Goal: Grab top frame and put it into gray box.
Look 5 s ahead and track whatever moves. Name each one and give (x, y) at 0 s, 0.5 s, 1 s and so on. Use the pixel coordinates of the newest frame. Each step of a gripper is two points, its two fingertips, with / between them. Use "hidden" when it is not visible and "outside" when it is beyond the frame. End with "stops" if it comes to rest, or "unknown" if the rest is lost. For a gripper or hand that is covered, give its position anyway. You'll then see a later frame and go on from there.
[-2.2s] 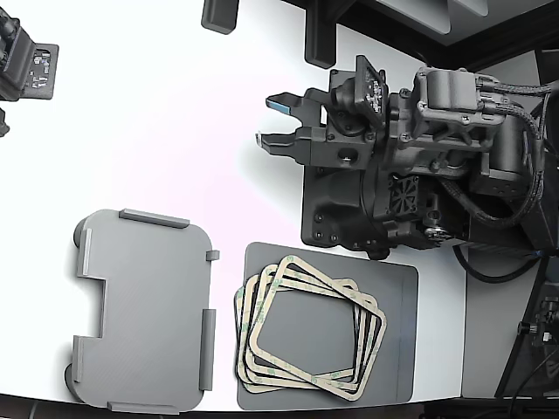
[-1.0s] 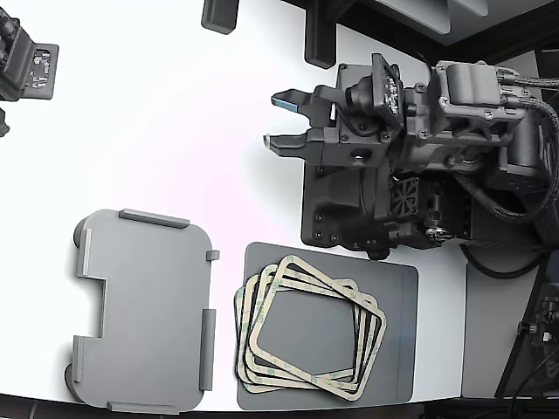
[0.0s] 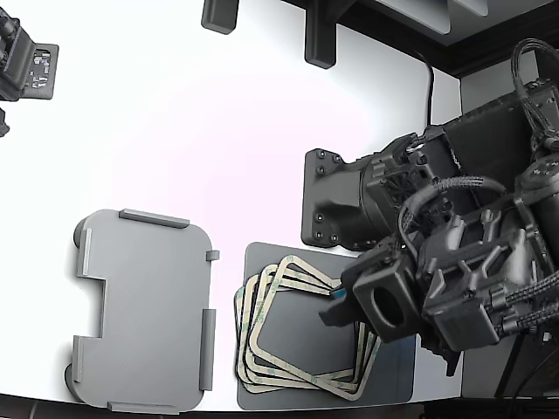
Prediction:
black robot gripper: (332, 295)/(321, 316) (349, 363)/(346, 382) (345, 376)/(338, 402) (338, 379)/(328, 407) (336, 374)/(328, 399) (332, 376)/(325, 396) (330, 376)/(324, 396) (329, 376)/(324, 395) (327, 377)/(323, 395) stops

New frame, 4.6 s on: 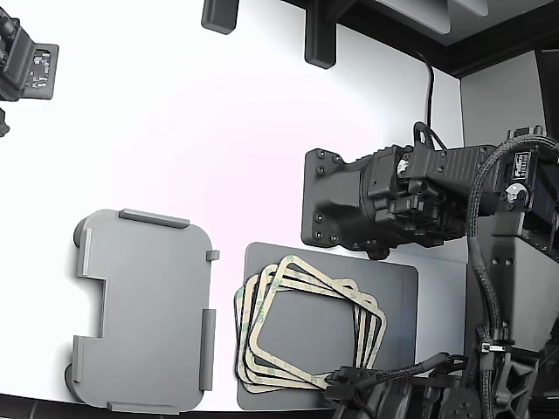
beige rectangular frame: (319, 328) (319, 328) (319, 330) (325, 353) (330, 375) (290, 367) (218, 339) (159, 317) (154, 320) (152, 318) (151, 316)
black robot gripper: (326, 380)/(323, 394) (325, 381)/(322, 390) (325, 384)/(322, 394) (321, 387)/(319, 395) (316, 389)/(316, 396) (288, 363)/(288, 368) (244, 317)/(245, 322) (208, 282)/(210, 286) (205, 286)/(207, 290) stops

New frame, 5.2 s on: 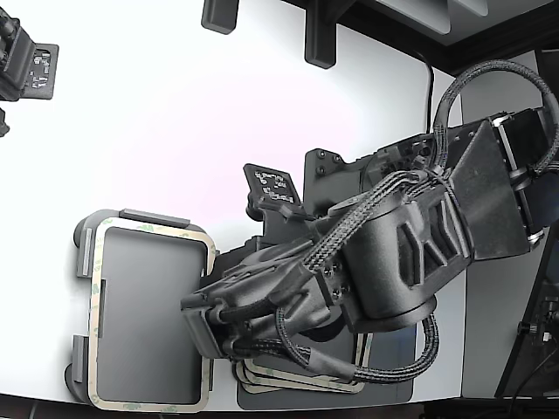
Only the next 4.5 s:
black robot gripper: (201, 284)/(203, 287) (200, 281)/(202, 285) (200, 280)/(202, 284) (201, 280)/(202, 284) (200, 279)/(202, 283) (198, 277)/(203, 285) (196, 276)/(203, 287) (181, 270)/(198, 285) (162, 191)/(187, 204) (228, 106)/(225, 137)

